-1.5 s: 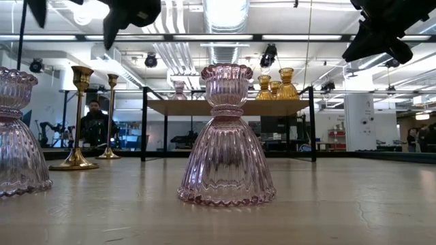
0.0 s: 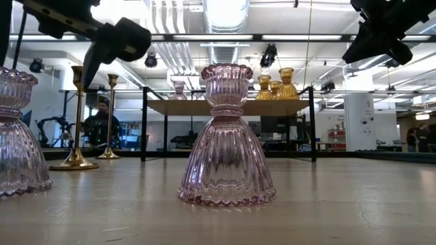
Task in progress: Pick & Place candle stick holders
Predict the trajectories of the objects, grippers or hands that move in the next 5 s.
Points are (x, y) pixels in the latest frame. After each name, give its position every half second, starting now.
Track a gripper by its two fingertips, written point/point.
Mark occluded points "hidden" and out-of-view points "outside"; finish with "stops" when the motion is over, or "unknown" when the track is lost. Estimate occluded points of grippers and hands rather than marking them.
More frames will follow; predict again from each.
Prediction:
pink ribbed glass candle holder: (11, 132) (21, 130) (31, 128) (82, 107) (143, 81) (205, 56) (201, 67) (198, 78) (194, 88) stops
robot's left gripper: (82, 76)/outside (72, 106)/outside (44, 97)/(30, 94) (97, 71)/(92, 69) (192, 17)/(193, 14) (198, 46)/(199, 45) (196, 68)/(197, 67) (188, 74)/(189, 73) (190, 82)/(191, 82) stops

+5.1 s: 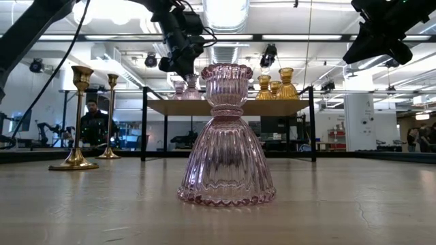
robot's left gripper: (188, 84)/(190, 83) (187, 85)/(190, 84) (187, 82)/(190, 81) (188, 65)/(193, 61) (183, 20)/(185, 13) outside outside (186, 7)/(186, 2) (150, 23)/(148, 19) (150, 19)/(147, 15) (147, 29)/(145, 26)
robot's right gripper: (344, 61)/(346, 63) (344, 61)/(346, 63) (344, 61)/(345, 63) (344, 61)/(345, 63) (344, 61)/(345, 63) (335, 47)/(335, 49) (332, 35)/(331, 38) (302, 5)/(300, 11) outside/(258, 1) (244, 20)/(247, 33) (239, 48)/(249, 74)

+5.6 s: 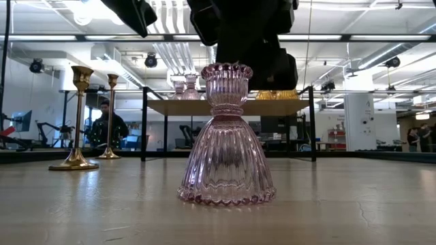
pink ribbed glass candle holder: (227, 135) (234, 135) (248, 135) (237, 91) (220, 61) (203, 48) (196, 45) (194, 43) (192, 41) (186, 31) (183, 8)
robot's left gripper: (145, 34)/(142, 31) (145, 34)/(142, 32) (143, 35)/(141, 33) (144, 36)/(141, 33) (165, 23)/(163, 20) (190, 19)/(185, 9) (205, 35)/(201, 23) (210, 41)/(208, 31) (210, 40)/(209, 36) (203, 30)/(203, 25) (195, 3)/outside
robot's right gripper: (226, 72)/(237, 94) (237, 88)/(246, 106) (246, 105)/(250, 113) (248, 85)/(249, 87) (230, 36)/(231, 37) (216, 39)/(217, 40) (212, 34)/(213, 36) (208, 30)/(209, 31) (208, 29)/(209, 31) (216, 16)/(222, 27) (276, 16)/(284, 27)

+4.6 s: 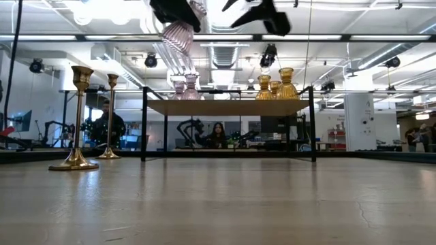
pink ribbed glass candle holder: (184, 29) (183, 3) (184, 13) (179, 48) (171, 68) (170, 80) (171, 84) stops
robot's left gripper: (199, 27)/(199, 23) outside (188, 6)/(193, 3) (186, 42)/(191, 40) (178, 62)/(182, 60) (177, 77)/(181, 76) (180, 83)/(185, 82) (178, 86)/(184, 84) (179, 86)/(185, 83) (178, 87)/(185, 83) (174, 73)/(184, 68)
robot's right gripper: (224, 13)/(231, 26) (284, 16)/(292, 26) (324, 43)/(331, 49) (336, 59)/(340, 62) (338, 64)/(341, 66) (338, 63)/(341, 65) (338, 62)/(340, 64) (337, 62)/(341, 64) (338, 62)/(340, 64) (335, 60)/(339, 63) (335, 59)/(337, 61)

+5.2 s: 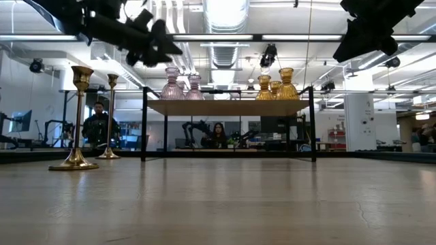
tall brass candlestick: (110, 116) (110, 116) (110, 116) (110, 116) (110, 116) (110, 116) (110, 116) (110, 116) (111, 113) (117, 82) (137, 11)
robot's left gripper: (173, 59)/(183, 52) (156, 8)/outside (104, 26)/(115, 20) (91, 66)/(104, 64) (102, 97)/(116, 97) (100, 96)/(116, 96) (104, 93)/(120, 93) (108, 95)/(123, 96) (118, 98)/(119, 99) (121, 68)/(122, 68) outside

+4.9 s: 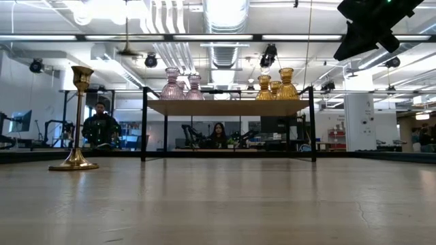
tall brass candlestick: (127, 14) (180, 1) (214, 21) (221, 53) (218, 69) (216, 71) stops
robot's left gripper: (128, 0)/(129, 0) outside (218, 3)/(218, 3) (226, 41)/(226, 41) (221, 53)/(221, 53) (219, 60)/(219, 60) (219, 61)/(219, 60) (219, 62)/(219, 61) (218, 64)/(220, 62) (211, 64)/(214, 60) (184, 46)/(187, 41)

